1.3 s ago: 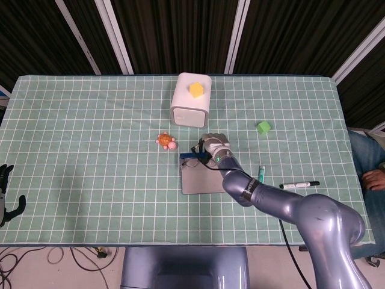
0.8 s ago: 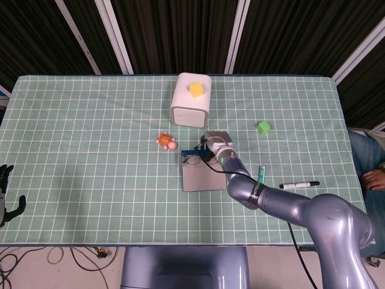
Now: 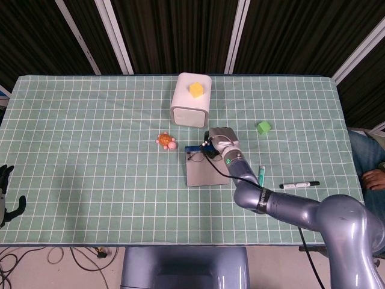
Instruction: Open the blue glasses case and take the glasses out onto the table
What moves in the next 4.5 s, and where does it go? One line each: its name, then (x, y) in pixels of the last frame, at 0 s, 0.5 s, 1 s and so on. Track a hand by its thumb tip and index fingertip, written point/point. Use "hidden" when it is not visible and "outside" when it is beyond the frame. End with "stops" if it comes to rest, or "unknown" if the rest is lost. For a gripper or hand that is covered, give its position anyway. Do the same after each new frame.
blue glasses case with grey lining: (208, 166) (209, 164) (209, 162) (212, 161) (219, 152) (240, 137) (268, 144) (269, 152) stops
wire-frame glasses: (206, 156) (208, 156) (209, 158) (214, 186) stops
right robot hand: (209, 153)/(207, 142) (211, 152)/(209, 141) (212, 151)/(210, 139) (214, 149)/(213, 137) (223, 140)/(222, 128) (245, 126)/(246, 113) (273, 132)/(274, 120) (275, 143)/(274, 125) (275, 142)/(275, 116) (288, 141)/(288, 109)

